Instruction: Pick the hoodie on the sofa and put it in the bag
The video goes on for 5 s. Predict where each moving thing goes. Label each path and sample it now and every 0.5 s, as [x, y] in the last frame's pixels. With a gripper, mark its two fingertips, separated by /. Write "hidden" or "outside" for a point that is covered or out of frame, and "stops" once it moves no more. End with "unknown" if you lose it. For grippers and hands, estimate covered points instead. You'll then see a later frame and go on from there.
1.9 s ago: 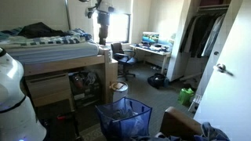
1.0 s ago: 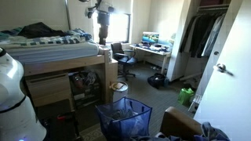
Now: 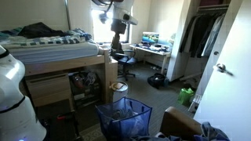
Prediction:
gripper: [113, 56]/[112, 53] [112, 73]/[115, 68] [112, 80]/[116, 75] [112, 80]/[117, 74] [113, 87]/[123, 81] [116, 97]/[129, 94] [124, 109]/[139, 109] [135, 123]/[152, 123] [134, 125]/[151, 125] [138, 138]/[157, 139] outside

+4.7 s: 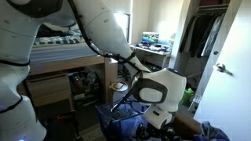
dark grey hoodie: [148, 139] [148, 139] [148, 139] [148, 139] [148, 139] [150, 137] [158, 131] [161, 123] [163, 112] [156, 100] [156, 102]
gripper: outside outside outside outside outside outside [166, 125]/[168, 125] [166, 105]/[168, 105] [168, 75]/[170, 75] [164, 57]/[166, 57] [164, 62]/[166, 61]

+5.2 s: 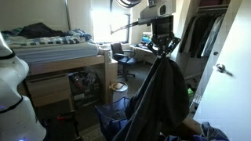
dark grey hoodie: [156, 103] [151, 89] [149, 69] [145, 55] [142, 52] [137, 47] [133, 44] [135, 53] [137, 61] [134, 70] [127, 83]
gripper: [163, 62]/[165, 62] [160, 45]/[162, 45] [156, 13]/[157, 12] [150, 3]/[150, 2] outside outside outside outside [140, 12]/[140, 12] [137, 25]/[138, 24] [129, 46]/[130, 46]

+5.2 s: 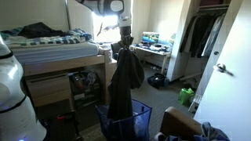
dark grey hoodie: [124, 89] [124, 93] [123, 98] [121, 100] [119, 102] [118, 105] [120, 108] [120, 110] [118, 112] stops
gripper: [127, 53]/[128, 52] [127, 59]/[127, 59] [125, 65]/[126, 65] [125, 66]/[126, 66] [119, 73]/[120, 72] [119, 77]/[120, 77] [127, 82]/[128, 82] [124, 87]/[124, 87] [119, 88]/[119, 87] [116, 84]/[117, 84] [116, 90]/[117, 89]

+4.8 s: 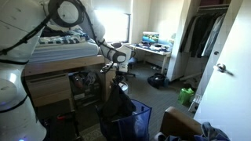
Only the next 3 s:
gripper: [116, 87]/[117, 87] [116, 92]/[117, 92] [116, 96]/[116, 96] [114, 98]/[115, 98] [114, 96]/[119, 95] [117, 91]/[124, 90] [124, 89]/[132, 88]

